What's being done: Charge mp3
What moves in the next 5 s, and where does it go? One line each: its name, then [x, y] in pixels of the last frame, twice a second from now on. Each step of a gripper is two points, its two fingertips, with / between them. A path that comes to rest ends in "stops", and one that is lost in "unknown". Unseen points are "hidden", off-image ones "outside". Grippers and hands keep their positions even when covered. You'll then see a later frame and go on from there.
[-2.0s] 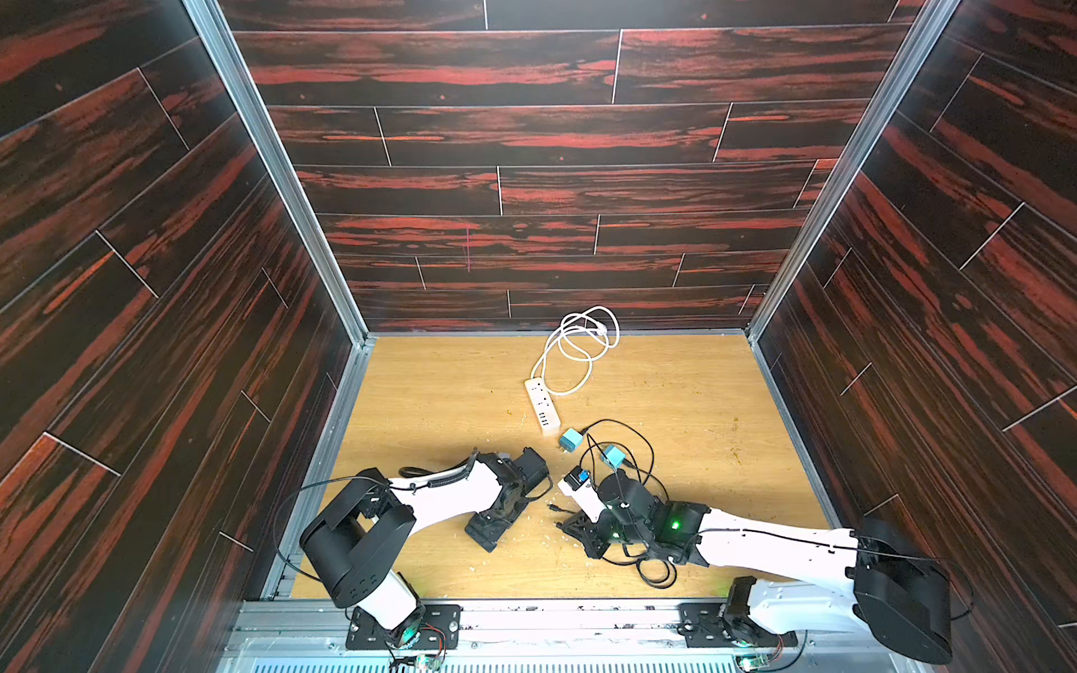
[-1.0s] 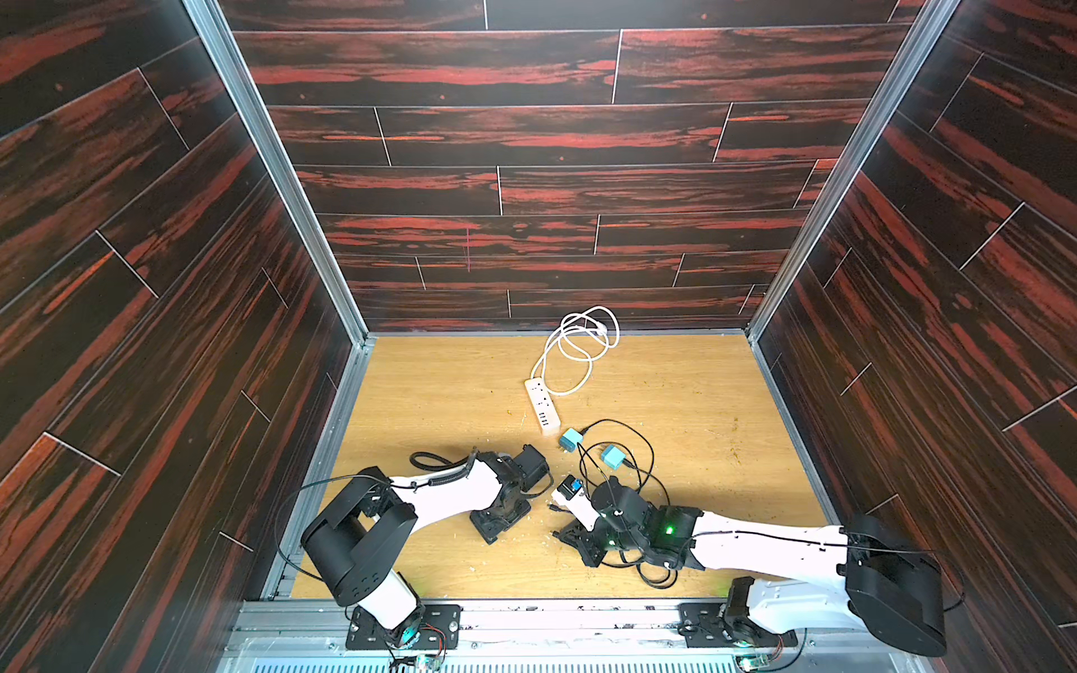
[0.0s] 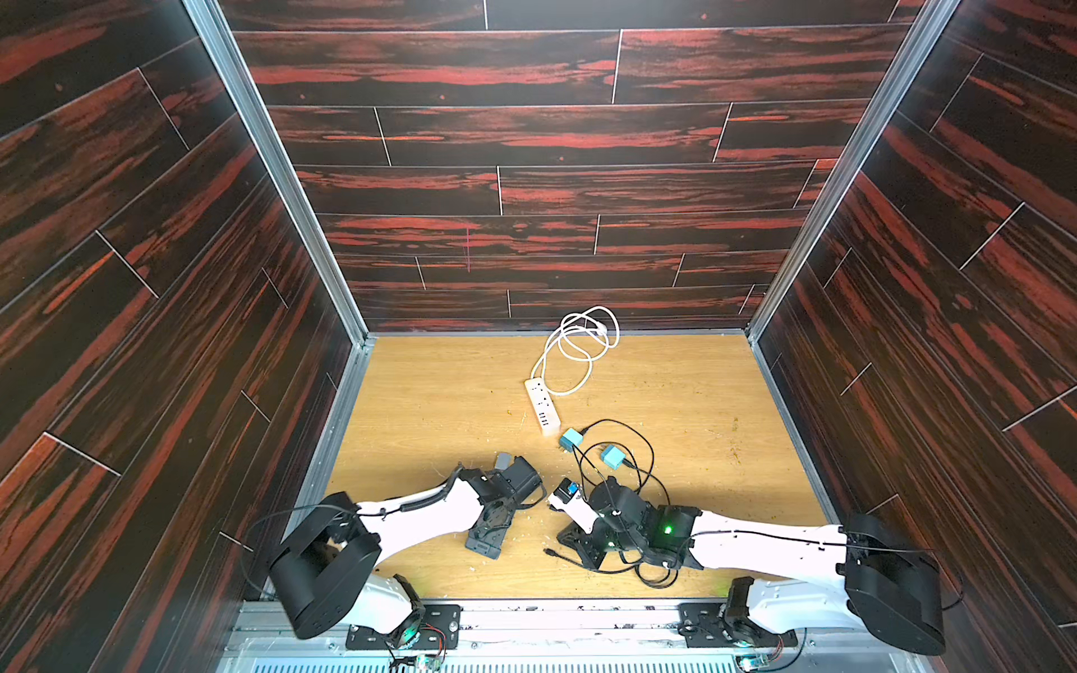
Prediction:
robot's left gripper: [490, 544]/[506, 501] [498, 540]/[511, 506] [498, 538]/[507, 511] [478, 539]/[491, 511] [478, 542]/[500, 510] [492, 523]/[516, 496] [494, 506]/[524, 485] [489, 525]/[517, 488] [498, 539]/[516, 497] [495, 534]/[507, 500] [495, 536]/[507, 504]
robot's right gripper: [557, 542]/[559, 539] [554, 549]/[558, 542] [554, 550]/[558, 543] [553, 554]/[557, 546] [553, 556]/[558, 548] [558, 551]/[563, 542] [557, 549]/[565, 534] [557, 550]/[568, 529] [563, 544]/[579, 519] stops

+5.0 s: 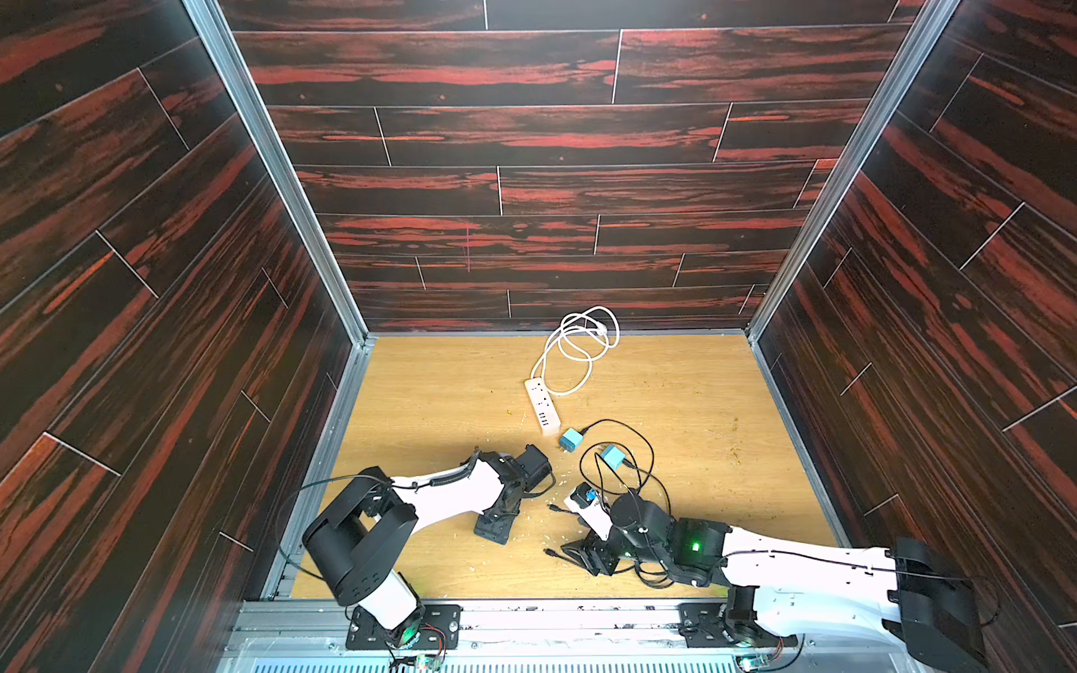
black USB cable: [640, 548] [640, 548] [640, 548] [640, 548] [640, 548] [640, 548] [640, 548] [635, 546] [630, 543] [623, 540] [618, 537]
robot's left gripper: [495, 536]/[507, 504] [499, 536]/[509, 511] [499, 533]/[506, 518] [499, 532]/[508, 516] [502, 523]/[511, 508] [503, 521]/[513, 505] [501, 516]/[511, 501] [509, 501]/[518, 486] [520, 473]/[527, 460] [524, 467]/[530, 457] [536, 467]/[543, 459]
robot's right gripper: [562, 550]/[578, 524] [562, 551]/[578, 525] [564, 551]/[581, 527] [547, 554]/[558, 537] [546, 558]/[553, 548] [550, 564]/[555, 556] [547, 559]/[550, 555] [548, 537]/[551, 534] [554, 513]/[556, 511] [556, 505]/[556, 503] [560, 495]/[559, 494]

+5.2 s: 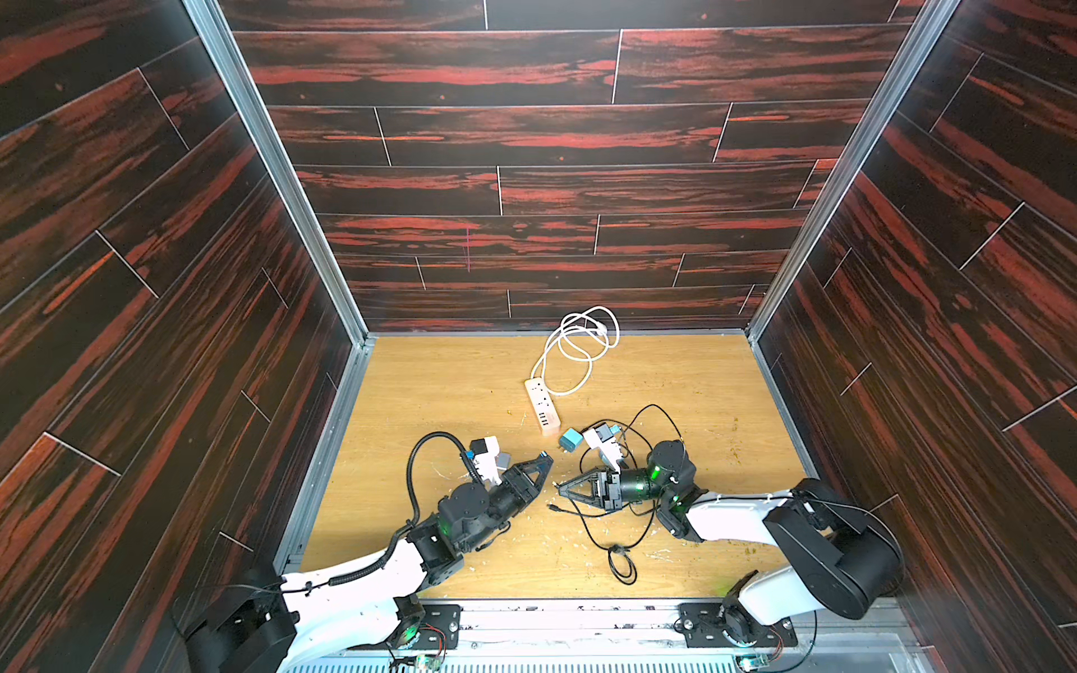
robot's right gripper: [560, 491]/[560, 491] [567, 483]/[566, 482] [567, 478]/[566, 478] stops

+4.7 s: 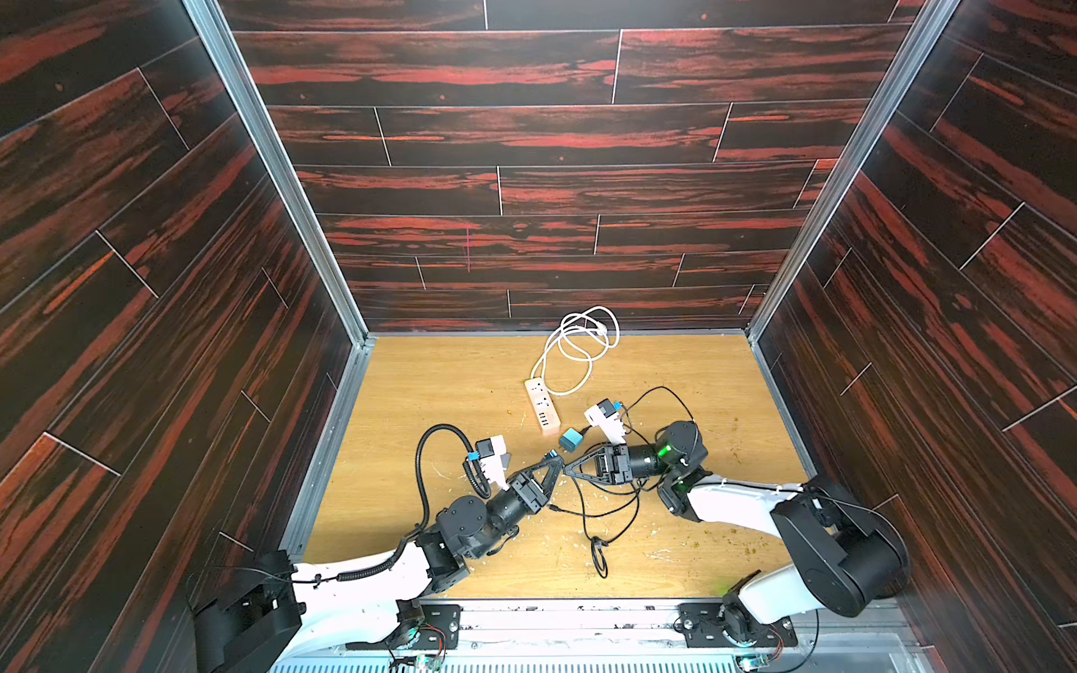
blue mp3 player: [554, 456] [557, 461] hidden hidden hidden hidden [507, 511] stops
light blue USB charger: hidden hidden [609, 458] [609, 458] [609, 458] [609, 458] [609, 458] [605, 458] [584, 458] [574, 463] [575, 466]
black USB cable: [602, 528] [602, 530] [598, 548] [594, 555] [591, 557] stops
robot's left gripper: [557, 464]/[563, 461] [559, 469]/[565, 467] [530, 491]/[543, 484] [501, 514]/[516, 504] [500, 512]/[521, 498] [490, 502]/[522, 481] [484, 485]/[520, 464] [503, 469]/[540, 446] [534, 455]/[567, 432] [555, 456]/[581, 435] [560, 459]/[576, 445]
robot's right gripper: [566, 469]/[565, 470] [568, 471]/[565, 470] [584, 442]/[593, 438] [601, 450]/[623, 450] [603, 454]/[626, 453] [600, 463]/[623, 460] [602, 459]/[621, 456] [597, 461]/[612, 458] [574, 457]/[587, 450] [566, 464]/[578, 456] [566, 467]/[576, 458]

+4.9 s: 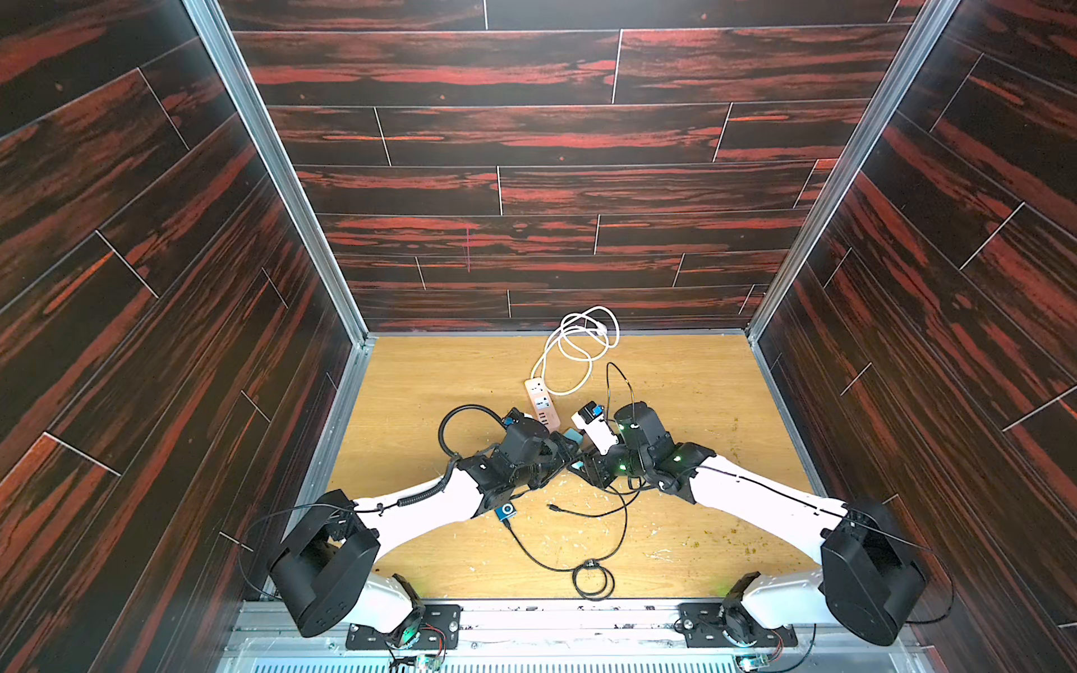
light blue USB charger: [576, 466] [572, 466] [569, 466] [569, 468] [567, 469] [547, 463] [537, 440] [544, 427] [553, 424] stops
black USB cable: [586, 559] [586, 559] [586, 559] [586, 559] [585, 558] [579, 547] [576, 517] [581, 498] [585, 492] stops
robot's left gripper: [559, 461]/[577, 445] [560, 460]/[574, 445] [553, 455]/[564, 444] [560, 457]/[569, 448] [560, 459]/[567, 453] [539, 464]/[546, 457] [522, 428]/[525, 421] [530, 419]/[531, 413] [539, 419]/[540, 413] stops
robot's right gripper: [567, 466]/[577, 457] [565, 469]/[575, 460] [561, 473]/[571, 464] [561, 475]/[570, 466] [560, 477]/[569, 468] [565, 468]/[582, 450] [555, 468]/[566, 456] [546, 442]/[554, 439] [549, 431]/[558, 430] [556, 430]/[562, 428] [559, 423]/[561, 423]

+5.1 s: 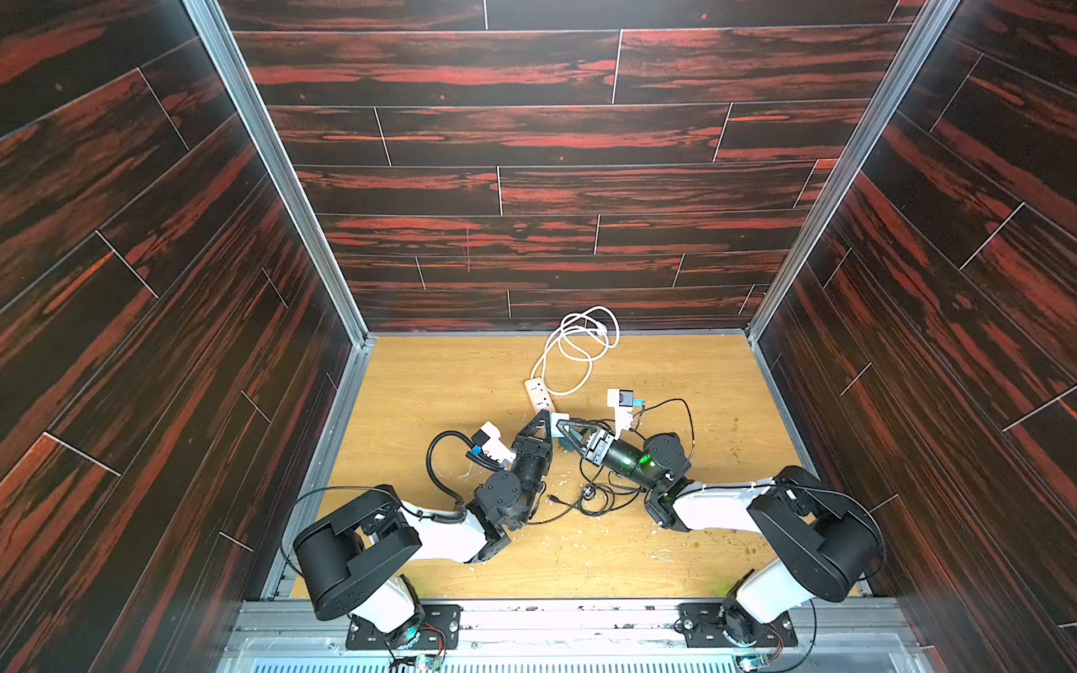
blue mp3 player: hidden hidden hidden [523, 500] [539, 482] [541, 474] stops
light blue USB charger: [559, 422] [559, 422] [560, 421] [557, 397] [548, 380] [544, 378] [540, 377] [540, 380] [540, 384] [540, 387] [540, 394]
black USB cable: [587, 490] [587, 488] [592, 478] [597, 458] [594, 423] stops
robot's left gripper: [547, 418]/[547, 412] [548, 417]/[547, 411] [547, 422]/[547, 403] [480, 429]/[500, 402] [431, 459]/[464, 433] [417, 463]/[455, 437] stops
robot's right gripper: [559, 423]/[561, 423] [559, 422]/[560, 422] [563, 421]/[565, 420] [559, 395]/[564, 394] [549, 370]/[557, 369] [540, 362]/[548, 360] [537, 372]/[545, 370] [541, 374]/[549, 372] [539, 379]/[547, 376] [539, 380]/[547, 377] [539, 389]/[547, 386]

